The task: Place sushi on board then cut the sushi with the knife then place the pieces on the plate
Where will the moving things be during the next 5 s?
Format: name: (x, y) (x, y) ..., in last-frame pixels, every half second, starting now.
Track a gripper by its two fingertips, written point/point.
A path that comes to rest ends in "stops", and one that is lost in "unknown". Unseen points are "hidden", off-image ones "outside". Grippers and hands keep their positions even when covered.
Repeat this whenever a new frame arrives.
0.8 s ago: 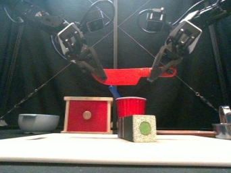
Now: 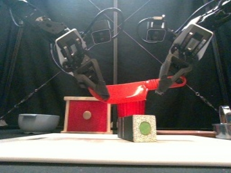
red plastic knife: (135, 91) (136, 97) (136, 104) (137, 108) (139, 119) (137, 124) (138, 114) (139, 105) (140, 101) (141, 106) (143, 115)
robot's left gripper: (96, 99)/(94, 96) (95, 106)/(93, 103) (95, 109)/(93, 107) (95, 112)/(93, 109) (94, 122)/(91, 120) (95, 127)/(93, 127) (98, 114)/(96, 113) (98, 102)/(95, 99) (97, 107)/(94, 105) (95, 112)/(93, 110) (93, 122)/(90, 120)
robot's right gripper: (156, 89)/(156, 90) (157, 101)/(156, 101) (158, 105)/(157, 106) (158, 110)/(158, 110) (161, 121)/(160, 121) (158, 125)/(157, 125) (154, 112)/(154, 112) (159, 95)/(159, 96) (163, 102)/(162, 103) (164, 107)/(163, 107) (168, 118)/(167, 118)

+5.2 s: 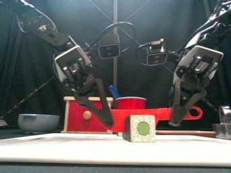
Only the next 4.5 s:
red plastic knife: (144, 119) (142, 117) (141, 115) (140, 111) (142, 100) (143, 102) (144, 113) (147, 122) (147, 106) (145, 87)
toy sushi roll piece: (142, 128) (142, 128) (141, 128) (141, 128) (141, 128) (141, 128) (142, 128) (144, 129) (147, 129) (147, 129)
robot's left gripper: (93, 126)/(90, 125) (91, 130)/(89, 129) (91, 131)/(89, 131) (96, 110)/(94, 108) (97, 107)/(93, 104) (97, 109)/(93, 105) (94, 119)/(90, 117) (88, 130)/(85, 128) (89, 118)/(85, 114) (97, 86)/(87, 71)
robot's right gripper: (170, 121)/(169, 122) (171, 126)/(170, 127) (169, 129)/(168, 129) (161, 109)/(161, 109) (165, 100)/(164, 101) (167, 100)/(166, 101) (171, 111)/(171, 112) (178, 124)/(177, 124) (177, 113)/(176, 114) (174, 82)/(173, 84)

